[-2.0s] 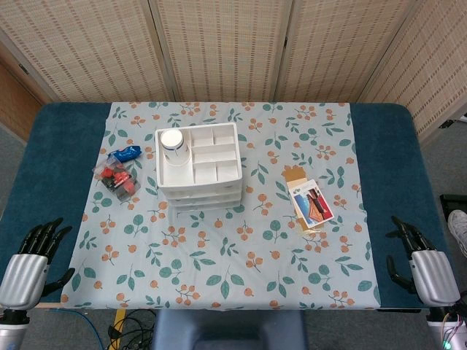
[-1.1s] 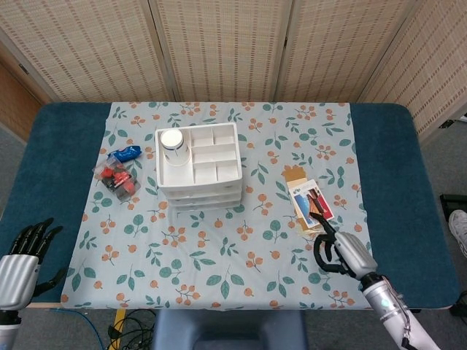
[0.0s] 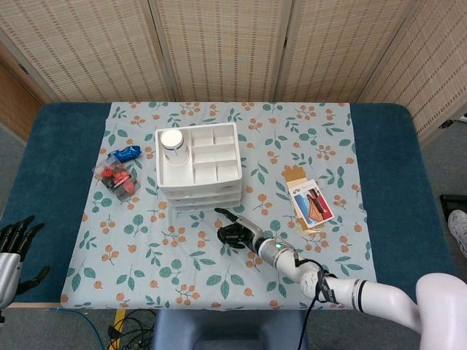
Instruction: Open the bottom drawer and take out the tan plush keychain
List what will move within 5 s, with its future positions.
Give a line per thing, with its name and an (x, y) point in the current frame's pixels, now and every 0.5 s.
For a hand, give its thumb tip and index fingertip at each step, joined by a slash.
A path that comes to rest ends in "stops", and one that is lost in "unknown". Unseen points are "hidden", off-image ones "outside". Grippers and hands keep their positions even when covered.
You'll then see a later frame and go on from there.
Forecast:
clear plastic bottom drawer: (205, 192) (205, 192) (205, 192) (202, 192) (201, 195) (201, 199) (201, 201) stops
right robot hand: (221, 235)/(215, 209) (206, 232)/(202, 209) (201, 230)/(197, 209) (196, 230)/(193, 209) (196, 233)/(193, 211) (197, 237)/(193, 216) (198, 241)/(194, 219) (202, 246)/(195, 222) (223, 241)/(214, 215) (230, 234)/(222, 210) (229, 235)/(222, 211)

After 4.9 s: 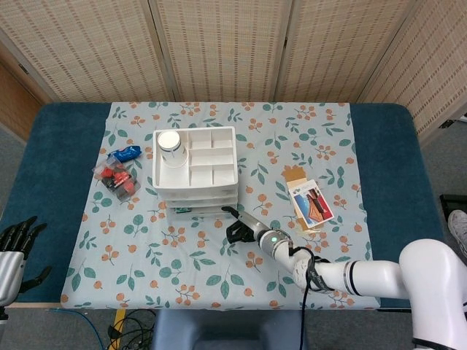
clear plastic bottom drawer: (201, 202) (201, 212) (201, 223) stops
left robot hand: (50, 267)/(46, 225) (50, 268)/(47, 225) (51, 268)/(48, 226) (50, 269)/(47, 227) (49, 269)/(45, 226) (47, 269)/(41, 227) (43, 270)/(37, 227) (40, 270)/(34, 228) (38, 272)/(31, 229) stops
right robot hand: (228, 233)/(222, 209) (230, 246)/(221, 223) (232, 260)/(220, 238) (234, 262)/(221, 239) (231, 260)/(214, 236) (225, 254)/(200, 228) (207, 241)/(183, 220) (197, 236)/(177, 219) (192, 234)/(177, 219) (192, 232)/(180, 218) (194, 230)/(183, 218)

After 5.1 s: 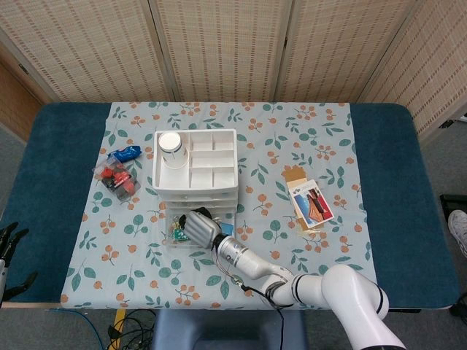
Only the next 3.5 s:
left robot hand: (36, 273)/(28, 230) (34, 273)/(26, 232) (33, 274)/(25, 232) (33, 273)/(25, 231) (38, 271)/(31, 228) (43, 271)/(38, 228) (47, 271)/(42, 229) (54, 267)/(50, 225)
right robot hand: (194, 230)/(184, 218) (196, 229)/(189, 218) (196, 229)/(189, 218) (195, 229)/(188, 219) (206, 233)/(196, 222) (249, 241)/(239, 230) (263, 242)/(241, 216) (304, 231)/(282, 198)

